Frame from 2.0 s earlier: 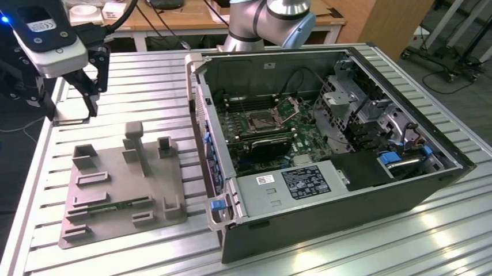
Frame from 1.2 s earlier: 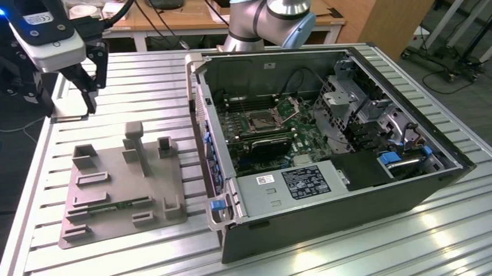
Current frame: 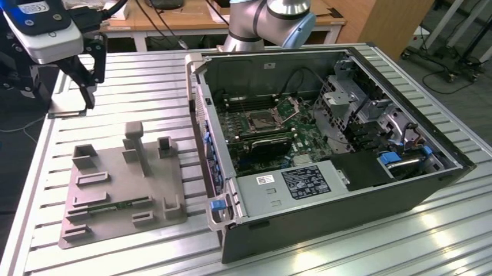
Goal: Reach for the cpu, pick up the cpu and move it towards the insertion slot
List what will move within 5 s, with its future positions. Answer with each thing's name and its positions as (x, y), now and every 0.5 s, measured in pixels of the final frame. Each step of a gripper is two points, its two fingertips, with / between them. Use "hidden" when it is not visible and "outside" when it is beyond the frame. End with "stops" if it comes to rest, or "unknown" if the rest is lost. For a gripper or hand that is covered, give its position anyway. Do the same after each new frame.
square silver CPU: (68, 103) (66, 101) (65, 100) (65, 100) (66, 100) (69, 99) (72, 99) (75, 98) (77, 98) (81, 97) (83, 97)
gripper: (120, 142)/(88, 145) (119, 140)/(87, 143) (119, 138)/(86, 141) (119, 138)/(86, 141) (119, 138)/(87, 141) (122, 137)/(89, 141) (125, 137)/(93, 140) (128, 137)/(96, 140) (130, 137)/(98, 140) (132, 136)/(101, 140) (135, 136)/(104, 139)

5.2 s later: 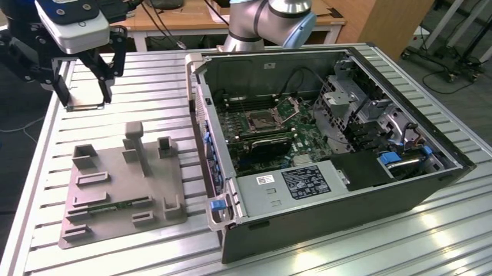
square silver CPU: (85, 97) (87, 97) (90, 96) (93, 96) (95, 96) (98, 96) (101, 96) (104, 95) (106, 95) (109, 95) (112, 95)
gripper: (136, 136)/(105, 139) (139, 136)/(107, 139) (141, 135)/(110, 139) (143, 135)/(112, 138) (145, 135)/(114, 138) (147, 135)/(117, 138) (150, 134)/(119, 138) (152, 134)/(122, 137) (154, 134)/(124, 137) (157, 134)/(127, 137) (159, 133)/(129, 137)

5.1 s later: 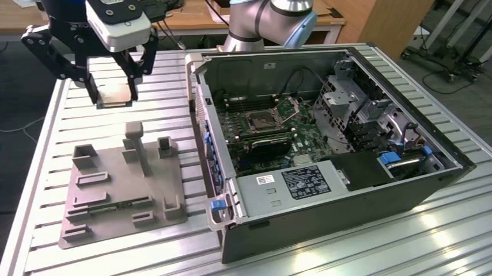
square silver CPU: (113, 95) (116, 95) (120, 94) (122, 94) (125, 94) (128, 94) (131, 93) (134, 93) (137, 93) (139, 93) (142, 93)
gripper: (160, 133)/(130, 137) (162, 133)/(132, 136) (165, 133)/(135, 136) (167, 133)/(138, 136) (170, 132)/(140, 135) (172, 132)/(143, 135) (175, 132)/(146, 135) (177, 131)/(148, 134) (179, 131)/(150, 134) (182, 131)/(153, 134) (184, 131)/(155, 134)

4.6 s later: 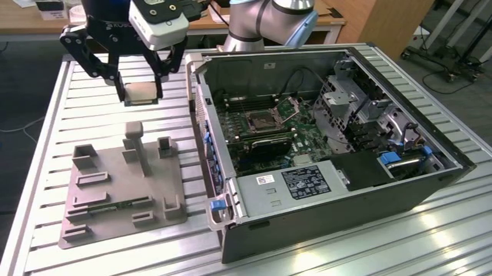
square silver CPU: (140, 93) (143, 93) (146, 93) (149, 93) (152, 92) (155, 92) (158, 91) (160, 91) (163, 91) (165, 91) (168, 91)
gripper: (182, 131)/(153, 134) (185, 131)/(156, 134) (187, 130)/(159, 133) (189, 130)/(161, 133) (192, 130)/(163, 133) (195, 130)/(167, 132) (197, 129)/(169, 132) (199, 129)/(171, 132) (201, 129)/(173, 132) (203, 129)/(176, 131) (206, 128)/(179, 131)

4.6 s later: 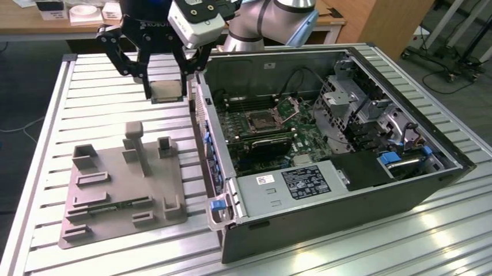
square silver CPU: (166, 91) (169, 91) (172, 91) (174, 90) (178, 90) (181, 90) (184, 90) (188, 90) (193, 90) (197, 90) (199, 90)
gripper: (204, 128)/(177, 131) (207, 128)/(179, 131) (209, 128)/(182, 131) (211, 128)/(184, 131) (214, 128)/(187, 130) (217, 127)/(190, 130) (219, 127)/(193, 130) (225, 127)/(199, 130) (228, 127)/(202, 130) (232, 127)/(207, 129) (233, 126)/(207, 129)

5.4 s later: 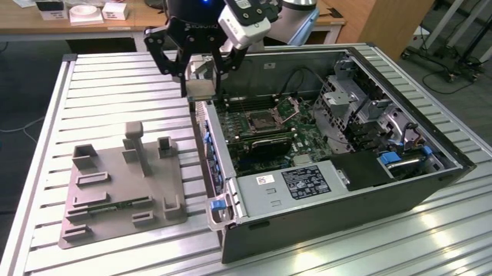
square silver CPU: (200, 90) (203, 89) (206, 89) (208, 89) (211, 89) (214, 88) (216, 88) (218, 88) (221, 88) (223, 87) (225, 87)
gripper: (234, 126)/(208, 129) (236, 126)/(210, 129) (238, 126)/(213, 129) (241, 125)/(216, 128) (243, 125)/(218, 128) (246, 125)/(221, 128) (248, 125)/(223, 127) (250, 124)/(225, 127) (252, 124)/(227, 127) stops

